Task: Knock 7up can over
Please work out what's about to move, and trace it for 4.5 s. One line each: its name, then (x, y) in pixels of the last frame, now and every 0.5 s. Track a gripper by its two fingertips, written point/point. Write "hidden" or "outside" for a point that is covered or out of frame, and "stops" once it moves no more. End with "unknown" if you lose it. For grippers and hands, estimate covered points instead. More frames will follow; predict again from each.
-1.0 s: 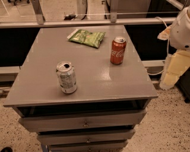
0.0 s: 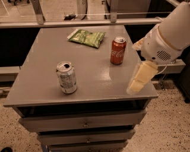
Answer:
silver 7up can: (67, 77) (67, 77) (67, 77) (67, 77) (67, 77) (65, 75) (64, 72) (61, 66) (59, 62) (59, 62)
robot gripper: (131, 92)/(133, 47) (109, 98)/(116, 57) (93, 98)/(103, 59) (78, 93)/(92, 57) (64, 89)/(81, 56) (60, 79)/(78, 48) (56, 71)/(75, 40) (55, 67)/(74, 39) (59, 69)/(77, 41) (74, 73)/(88, 43)

